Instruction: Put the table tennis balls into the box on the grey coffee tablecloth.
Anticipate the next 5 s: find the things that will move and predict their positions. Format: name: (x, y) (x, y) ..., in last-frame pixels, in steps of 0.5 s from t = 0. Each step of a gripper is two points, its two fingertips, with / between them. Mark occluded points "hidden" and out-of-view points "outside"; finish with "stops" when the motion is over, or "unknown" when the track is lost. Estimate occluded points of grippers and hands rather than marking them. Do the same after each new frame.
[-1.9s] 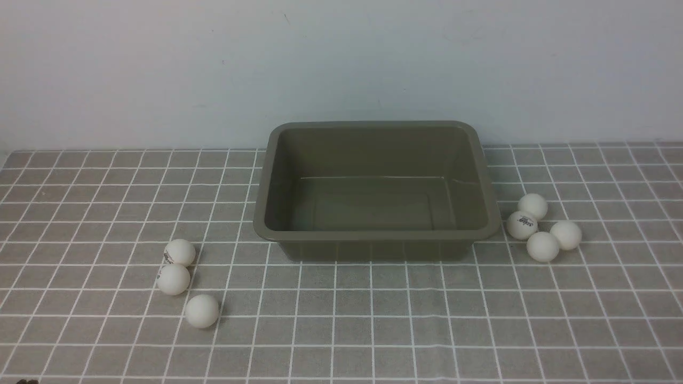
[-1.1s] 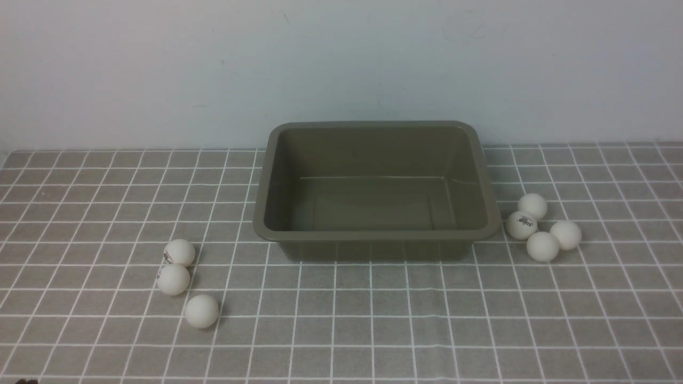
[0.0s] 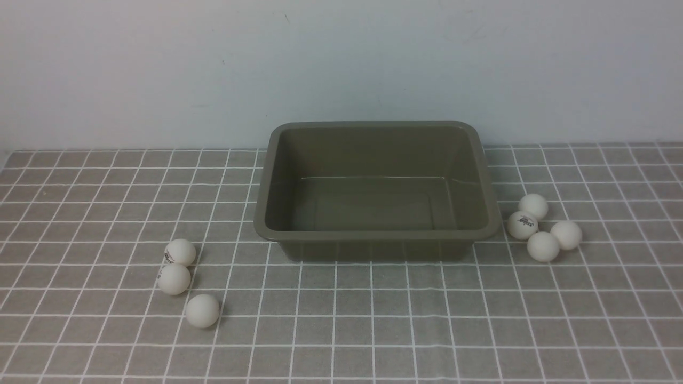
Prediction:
white table tennis ball: (202, 310) (202, 310) (200, 312) (208, 292) (289, 213) (324, 219) (343, 236) (354, 236) (345, 236) (335, 236) (325, 237)
white table tennis ball: (173, 279) hidden hidden (173, 279) (173, 279) (173, 279) (173, 279) (173, 279) (173, 279) (200, 268) (267, 238)
white table tennis ball: (566, 235) (566, 235) (566, 235) (566, 235) (566, 235) (566, 235) (576, 221) (535, 164) (439, 188) (380, 207) (377, 220)
robot's left gripper: outside (124, 354)/(124, 354) (192, 300)/(212, 305) (205, 308)/(231, 313) (295, 176)/(321, 183) (291, 164)/(324, 175) (102, 183)/(102, 183) (130, 284)/(139, 285) (152, 273)/(194, 277) (162, 297)/(190, 299) (210, 217)/(240, 219)
robot's right gripper: outside outside (676, 232)/(676, 232) outside (673, 222)/(676, 223) (560, 210)/(599, 218) (553, 229)/(579, 234) (498, 140)/(524, 143) (422, 135)/(468, 128) (604, 84)/(614, 80) (629, 207)/(635, 207)

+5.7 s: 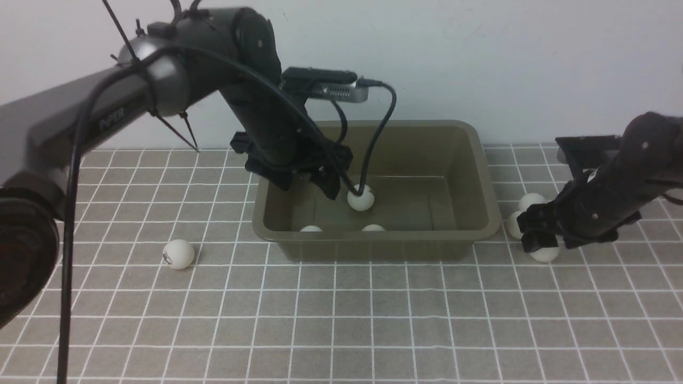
white table tennis ball: (311, 239) (344, 237) (377, 236) (360, 241) (317, 240) (305, 241) (301, 241) stops
white table tennis ball: (361, 197) (387, 199) (413, 202) (408, 240) (396, 237) stops
white table tennis ball: (179, 254) (179, 254) (179, 254) (179, 254) (171, 230) (296, 158) (366, 214) (425, 195) (430, 201) (435, 206) (438, 208)
white table tennis ball: (374, 238) (412, 239) (450, 240) stops
white table tennis ball: (543, 246) (498, 191) (454, 137) (430, 176) stops
white table tennis ball: (533, 207) (533, 207) (533, 207) (533, 207) (533, 207) (533, 207) (533, 207) (543, 130) (454, 163) (365, 196) (311, 216)
white table tennis ball: (522, 224) (522, 224) (522, 224) (522, 224) (522, 224) (522, 224) (522, 224) (522, 224) (522, 224) (522, 224) (506, 218)
robot's left gripper: (300, 187)/(340, 194) (191, 123)/(191, 123) (155, 239)/(156, 239) (159, 242)/(196, 243) (167, 244)/(193, 244) (296, 162)/(320, 167) (282, 137)/(311, 144) (122, 84)/(122, 84) (126, 263)/(126, 263) (120, 255)/(120, 255) (117, 241)/(117, 241)
robot's right gripper: (527, 245)/(563, 243) (559, 182)/(590, 180) (441, 135)/(467, 133) (441, 107)/(484, 98) (639, 76)/(651, 73) (601, 125)/(618, 129) (511, 200)/(550, 209) (519, 132)/(544, 138) (413, 105)/(454, 101) (568, 160)/(570, 160) (508, 217)/(543, 215)

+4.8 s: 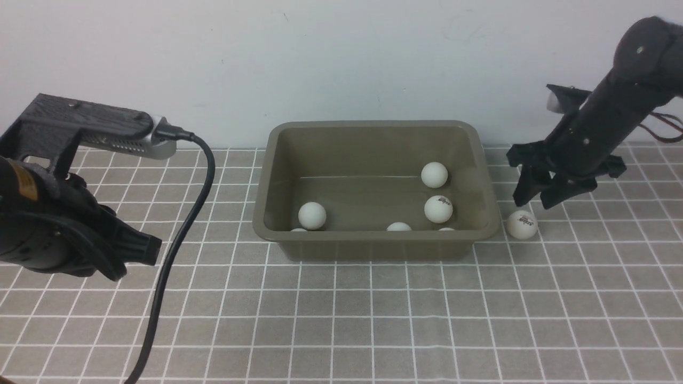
white table tennis ball: (522, 224) (481, 210) (440, 195) (407, 183) (407, 179) (402, 180) (397, 180) stops
robot's left gripper: (117, 252)/(117, 252) (113, 238)/(113, 238) (119, 237)/(119, 237) (119, 235)/(119, 235) (121, 240)/(121, 240) (156, 244)/(156, 244) (42, 294)/(42, 294) outside (26, 374)/(26, 374) outside outside
robot's right gripper: (520, 204)/(541, 207) (521, 228)/(547, 225) (410, 142)/(434, 140) (458, 8)/(481, 7) outside outside outside stops

